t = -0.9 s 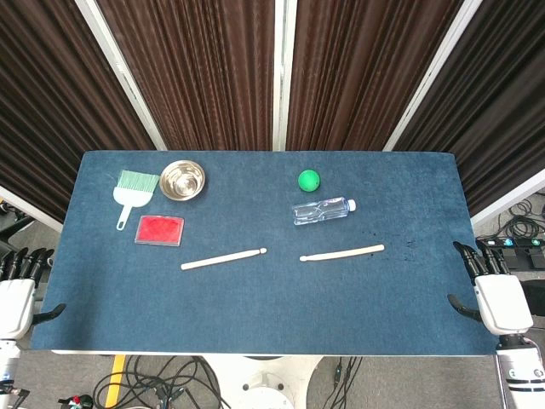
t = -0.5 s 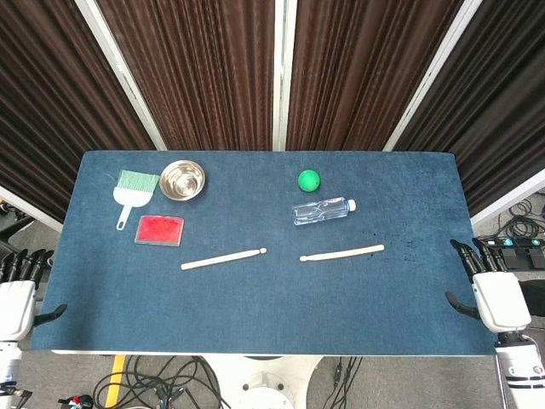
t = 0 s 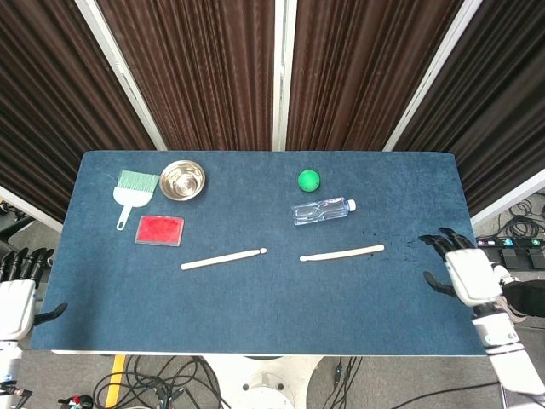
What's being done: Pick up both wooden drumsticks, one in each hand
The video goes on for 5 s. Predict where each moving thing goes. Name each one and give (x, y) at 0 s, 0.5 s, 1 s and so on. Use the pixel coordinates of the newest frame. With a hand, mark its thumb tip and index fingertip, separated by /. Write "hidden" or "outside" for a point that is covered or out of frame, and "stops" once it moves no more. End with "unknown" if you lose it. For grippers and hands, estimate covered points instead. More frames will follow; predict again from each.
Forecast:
wooden drumstick: (342, 253) (342, 253) (342, 253) (342, 253) (342, 253) (341, 252) (344, 243) (364, 223) (374, 225) stops
left robot hand: (66, 304)/(53, 251) (64, 306)/(50, 252) (62, 307)/(49, 253) (62, 308)/(49, 253) (62, 309)/(49, 255) (62, 309)/(49, 255) (91, 290)/(88, 244) (151, 270)/(154, 243) (185, 268)/(190, 248) (187, 269)/(194, 250) (188, 269)/(198, 253)
right robot hand: (424, 273)/(419, 238) (391, 261)/(385, 239) (369, 255)/(363, 240) (367, 255)/(361, 243) (365, 255)/(359, 244) (364, 254)/(359, 244) (372, 247)/(367, 237) (392, 231)/(390, 219) (401, 234)/(400, 223) stops

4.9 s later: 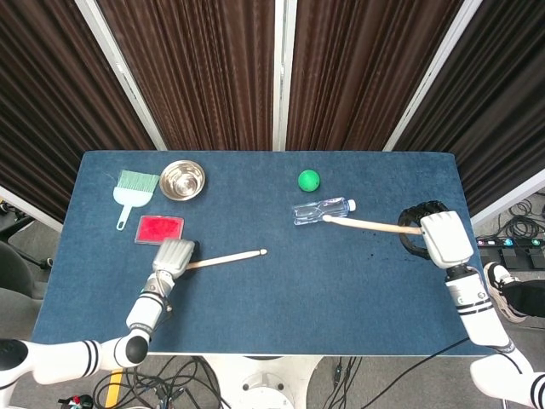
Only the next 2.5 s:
wooden drumstick: (224, 260) (223, 258) (225, 255) (232, 251) (255, 249) (275, 250)
wooden drumstick: (376, 226) (376, 225) (382, 232) (367, 247) (320, 263) (291, 263)
left robot hand: (188, 269)/(198, 252) (189, 269)/(198, 254) (191, 271)/(199, 258) (199, 273)/(204, 259) (221, 272)/(225, 257) (241, 271)/(245, 256)
right robot hand: (401, 234)/(400, 224) (402, 233)/(402, 223) (407, 243)/(408, 233) (391, 260)/(392, 249) (344, 275)/(343, 266) (315, 274)/(314, 265)

